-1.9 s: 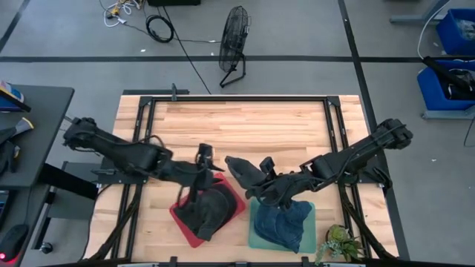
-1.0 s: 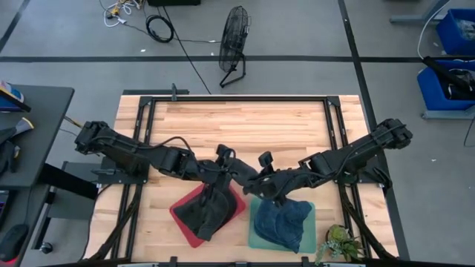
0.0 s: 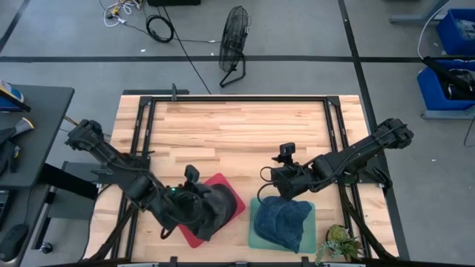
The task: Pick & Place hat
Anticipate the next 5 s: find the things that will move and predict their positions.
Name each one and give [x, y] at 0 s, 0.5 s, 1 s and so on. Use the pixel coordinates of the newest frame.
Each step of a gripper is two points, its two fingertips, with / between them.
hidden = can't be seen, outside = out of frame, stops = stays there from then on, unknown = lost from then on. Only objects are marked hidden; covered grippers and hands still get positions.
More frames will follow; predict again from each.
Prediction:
robot's left gripper: [211, 190]/[211, 190] [216, 186]/[216, 186] [208, 200]/[207, 201] [202, 210]/[201, 218] [200, 217]/[199, 223] [200, 219]/[200, 219] [195, 213]/[195, 213] [206, 215]/[206, 215] [206, 236]/[206, 236] [204, 226]/[204, 226] [203, 228]/[203, 228]

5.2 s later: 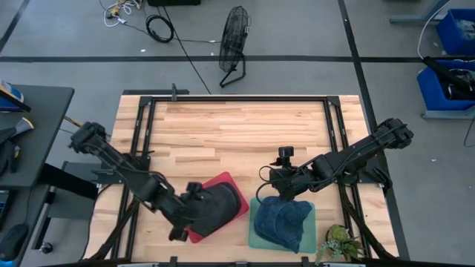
robot's left gripper: [204, 218]/[204, 218] [192, 168]/[192, 168] [159, 131]/[159, 132] [161, 148]/[161, 148] [173, 162]/[173, 162] [181, 163]/[181, 163] stops
robot's right gripper: [271, 175]/[271, 164] [287, 159]/[288, 154] [306, 142]/[306, 141] [313, 150]/[313, 150] [312, 154]/[312, 153] [300, 158]/[300, 158] [297, 155]/[297, 154] stops

